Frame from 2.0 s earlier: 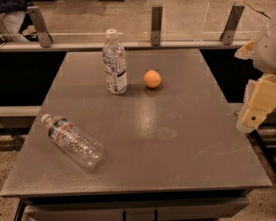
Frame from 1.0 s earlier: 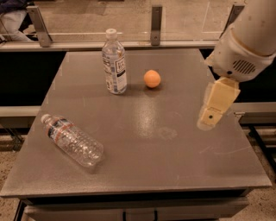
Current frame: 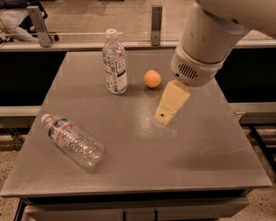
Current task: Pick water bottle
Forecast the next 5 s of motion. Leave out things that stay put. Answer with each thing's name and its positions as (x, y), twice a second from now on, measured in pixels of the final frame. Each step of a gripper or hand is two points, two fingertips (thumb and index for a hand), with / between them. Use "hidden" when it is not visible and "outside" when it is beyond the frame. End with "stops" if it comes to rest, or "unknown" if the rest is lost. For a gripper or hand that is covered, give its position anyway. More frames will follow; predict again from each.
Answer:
clear water bottle with red-striped label: (74, 141) (74, 141) (74, 141) (74, 141) (74, 141) (74, 141) (74, 141) (63, 144) (31, 153) (23, 154) (29, 151)
robot gripper with yellow fingers: (159, 125)/(178, 67) (154, 124)/(177, 68) (150, 126)/(178, 71) (118, 132)/(156, 76) (83, 146)/(129, 88) (53, 170)/(105, 103) (26, 186)/(88, 117) (28, 195)/(82, 135) (50, 192)/(76, 157) (60, 181)/(72, 165) (64, 182)/(91, 152)
bystander's hand: outside outside (14, 17)/(11, 20) (14, 14)/(11, 17) (13, 13)/(11, 16) (15, 13)/(12, 16) (16, 12)/(14, 15) outside (28, 16)/(30, 20) (28, 9)/(29, 13) (27, 4)/(25, 7)

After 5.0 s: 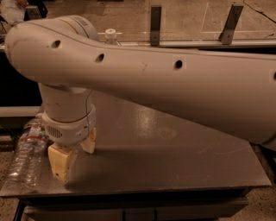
clear water bottle with red-striped label: (29, 151) (43, 151) (41, 151) (33, 151) (47, 150) (44, 150) (34, 151) (33, 152) (35, 152) (33, 152) (29, 151)
robot gripper with yellow fingers: (64, 182)/(91, 152) (62, 159)/(115, 125) (56, 125)/(126, 98) (19, 126)/(105, 90) (0, 139)/(60, 103) (0, 146)/(62, 111) (0, 155)/(68, 120) (0, 161)/(71, 129) (5, 168)/(70, 139) (10, 171)/(62, 147) (12, 168)/(45, 157)
bystander's hand: (27, 4)/(25, 7) (26, 4)/(24, 7) (27, 4)/(25, 8) outside outside outside outside outside (24, 6)/(21, 9) (21, 4)/(19, 8) (20, 4)/(18, 7)

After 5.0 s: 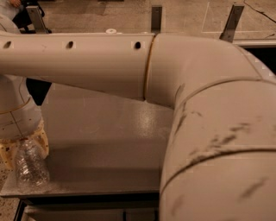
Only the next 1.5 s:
clear water bottle with red-striped label: (29, 151) (46, 132) (56, 117) (62, 109)
robot gripper with yellow fingers: (12, 168)/(45, 157) (31, 146)/(61, 135) (43, 129)/(72, 117) (48, 119)/(78, 106)
bystander's hand: (20, 4)/(18, 7) outside outside (13, 14)/(11, 18)

